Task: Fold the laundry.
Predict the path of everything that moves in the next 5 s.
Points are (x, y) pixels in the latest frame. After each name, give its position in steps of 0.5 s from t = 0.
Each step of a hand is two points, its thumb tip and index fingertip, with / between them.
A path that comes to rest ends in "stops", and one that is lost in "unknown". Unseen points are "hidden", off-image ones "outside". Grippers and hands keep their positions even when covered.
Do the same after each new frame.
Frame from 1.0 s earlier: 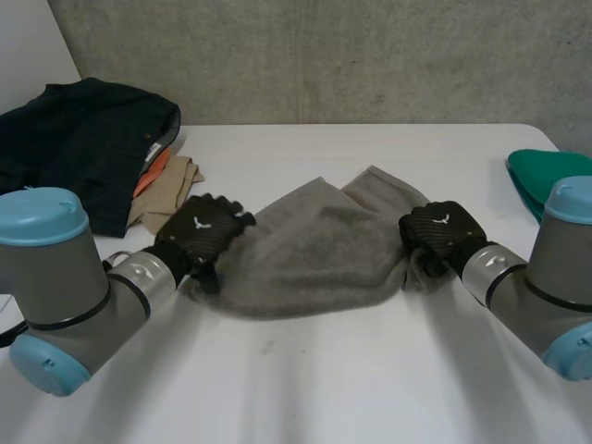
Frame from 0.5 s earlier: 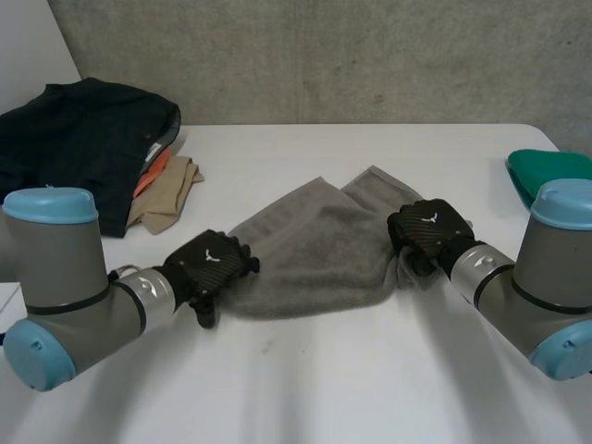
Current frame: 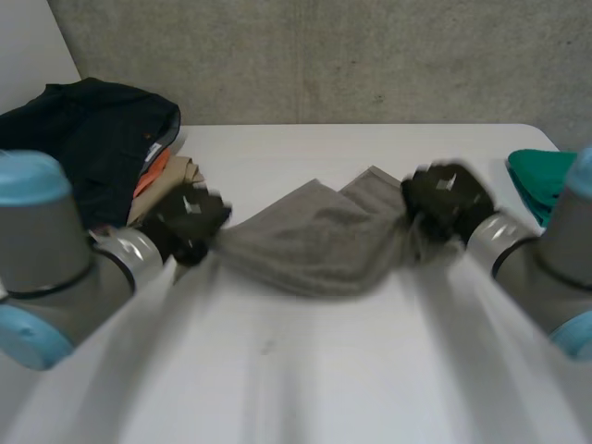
gray towel: (324, 237) (316, 199) (314, 221) (312, 244) (310, 266) (313, 110) (320, 148) (329, 216) (337, 227) (339, 233) (336, 244)
left hand: (200, 253)/(227, 215) (190, 130)/(202, 88) (189, 171)/(202, 135) (188, 212)/(202, 182) (188, 253)/(202, 229) (163, 94)/(173, 77) (179, 135)/(188, 119) (191, 213)/(199, 194) (185, 222)/(194, 203) (181, 223)/(191, 204) (171, 248)/(188, 227)
right hand: (427, 233)/(409, 211) (405, 91)/(388, 74) (428, 139)/(404, 117) (451, 188)/(419, 159) (474, 237)/(435, 202) (452, 114)/(428, 77) (437, 185)/(415, 141) (451, 269)/(432, 213) (487, 287)/(467, 222) (480, 313)/(457, 257) (481, 303)/(465, 281)

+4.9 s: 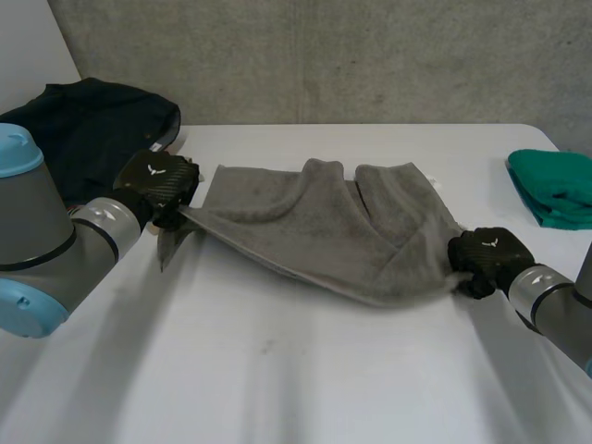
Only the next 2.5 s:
gray towel: (335, 231) (342, 296) (335, 199) (328, 102) (342, 186) (356, 270)
left hand: (179, 221)/(189, 202) (139, 356)/(183, 327) (158, 233)/(184, 206) (178, 109)/(185, 86) (190, 183)/(210, 157) (202, 256)/(235, 228)
right hand: (463, 289)/(455, 268) (551, 359)/(506, 332) (528, 233)/(500, 208) (505, 107)/(494, 83) (522, 183)/(501, 154) (539, 258)/(508, 226)

